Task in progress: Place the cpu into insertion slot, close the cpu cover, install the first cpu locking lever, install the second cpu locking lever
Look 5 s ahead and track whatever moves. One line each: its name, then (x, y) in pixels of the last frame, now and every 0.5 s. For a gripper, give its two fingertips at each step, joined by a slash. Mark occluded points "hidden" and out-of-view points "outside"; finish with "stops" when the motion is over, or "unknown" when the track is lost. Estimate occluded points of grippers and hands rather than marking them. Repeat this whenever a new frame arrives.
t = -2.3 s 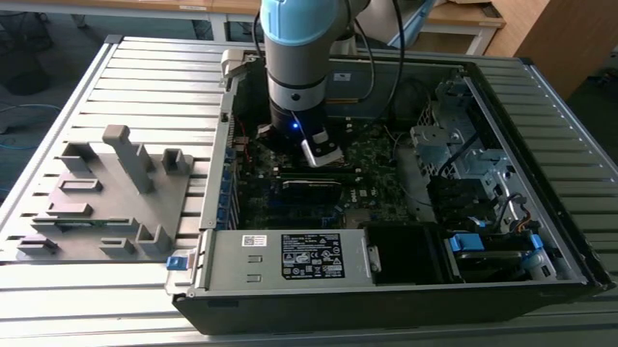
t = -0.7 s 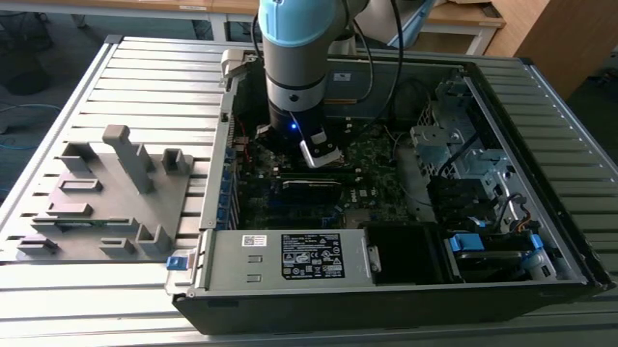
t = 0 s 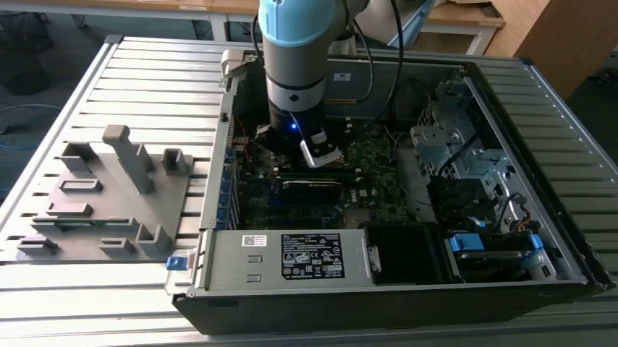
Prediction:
gripper: (298, 164)/(298, 164) (298, 163)/(298, 163) (298, 161)/(298, 161) (299, 158)/(298, 158) (299, 155)/(299, 155) (299, 154)/(299, 154) (302, 153)/(302, 153) (309, 151)/(309, 151) (314, 149)/(314, 149) stops

